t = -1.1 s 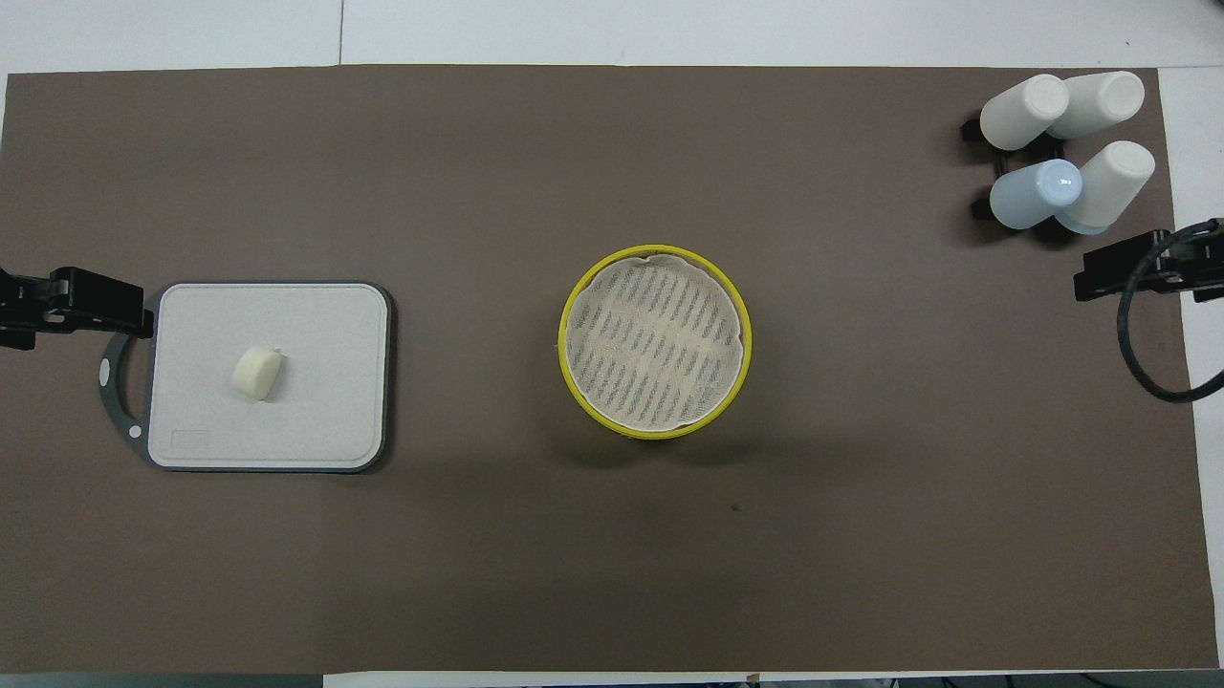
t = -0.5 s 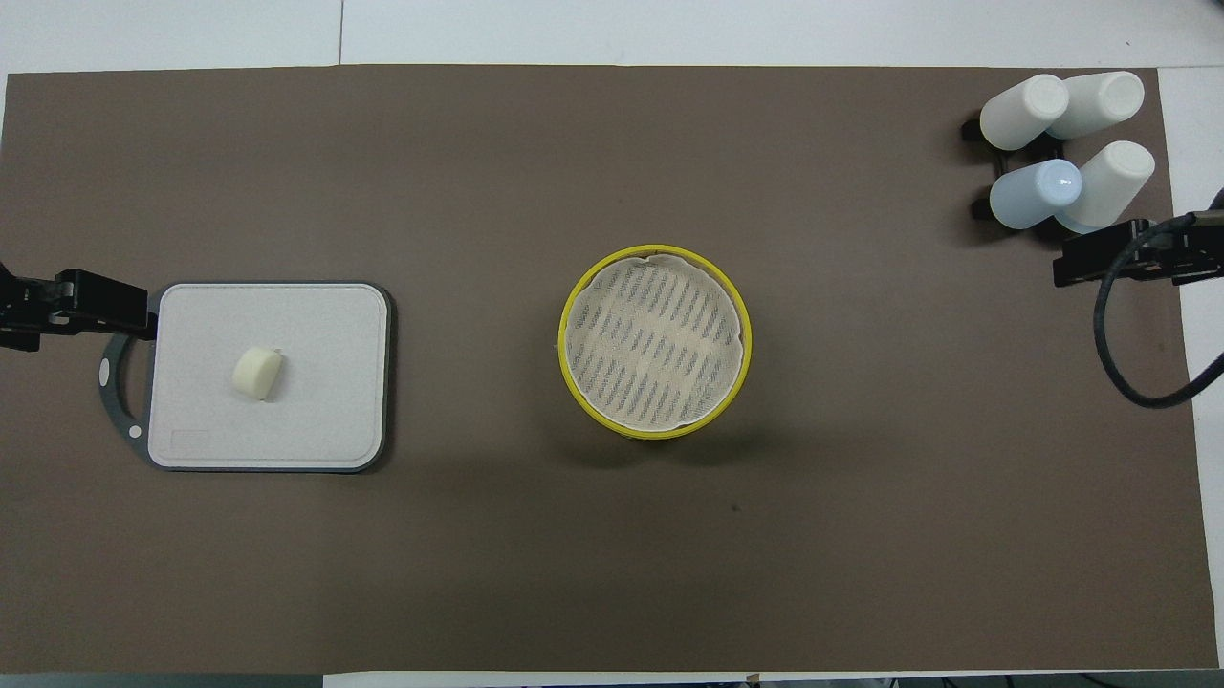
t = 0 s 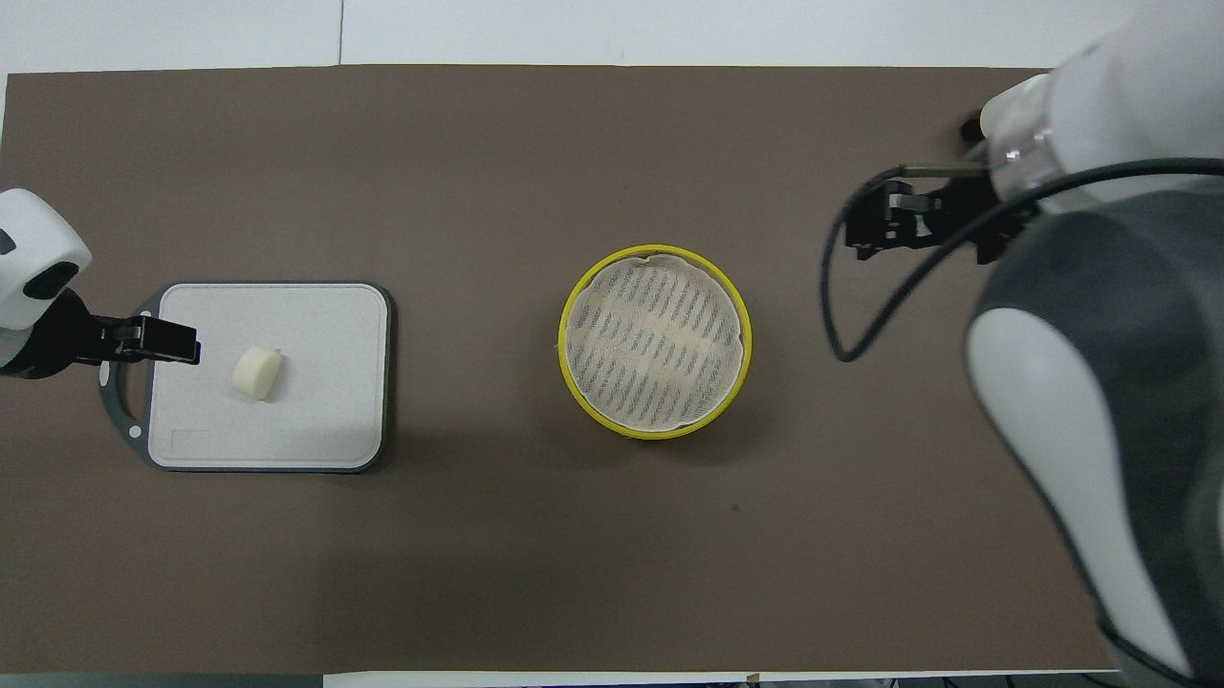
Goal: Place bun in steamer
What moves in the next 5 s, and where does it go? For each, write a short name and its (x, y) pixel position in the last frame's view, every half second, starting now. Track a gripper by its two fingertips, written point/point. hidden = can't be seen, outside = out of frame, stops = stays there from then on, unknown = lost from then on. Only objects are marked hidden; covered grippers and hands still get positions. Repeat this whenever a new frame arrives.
small white bun: (258, 373) (258, 373) (258, 373) (258, 373) (252, 365) (247, 336) (372, 325) (568, 354) hidden hidden (627, 357)
yellow-rimmed steamer lid: (654, 340) (654, 340) (654, 340) (654, 340) (656, 341) (662, 346) hidden (1011, 241) (1007, 249) (1006, 250) (983, 249)
robot's left gripper: (184, 353)/(90, 355) (244, 385)/(171, 375) (271, 377)/(205, 367) (266, 371)/(235, 366) (255, 368)/(241, 365) (249, 325)/(233, 325) (363, 306)/(345, 311) (601, 342)/(587, 349) (633, 352)/(621, 358) (648, 340)/(600, 362) (546, 298)/(473, 332)
robot's right gripper: (973, 250)/(862, 247) (662, 296)/(572, 289) (598, 339)/(520, 333) (595, 351)/(540, 347) (569, 352)/(558, 352) (580, 339)/(572, 339) (811, 244)/(802, 244) (920, 255)/(911, 256) (917, 269)/(908, 270) (916, 271)/(907, 272) (863, 261)/(853, 262)

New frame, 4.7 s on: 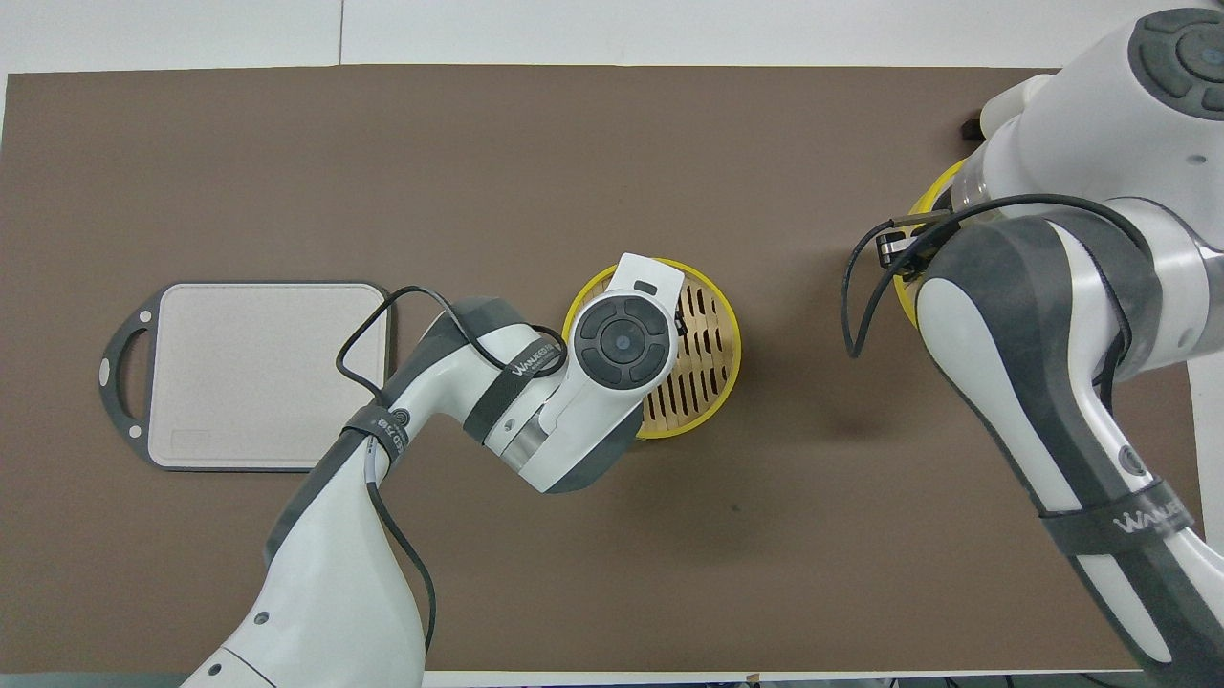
yellow-rimmed steamer lid: (1006, 250) (969, 249) (791, 286) (658, 317) (652, 327) (656, 337) stops
robot's left gripper: (644, 330)/(581, 361) (451, 287)/(369, 320) (224, 319)/(125, 336) (180, 348)/(74, 362) (179, 329)/(73, 343) (179, 320)/(73, 334) (178, 314)/(72, 329) stops
robot's right gripper: (911, 270)/(903, 271) (770, 275)/(758, 276) (597, 301)/(589, 301) (557, 303)/(549, 303) (563, 318)/(556, 317) (564, 332)/(557, 331) (563, 336)/(556, 335) (592, 335)/(533, 327) (733, 256)/(646, 246) (1015, 283)/(904, 285) (1141, 291)/(1026, 292)

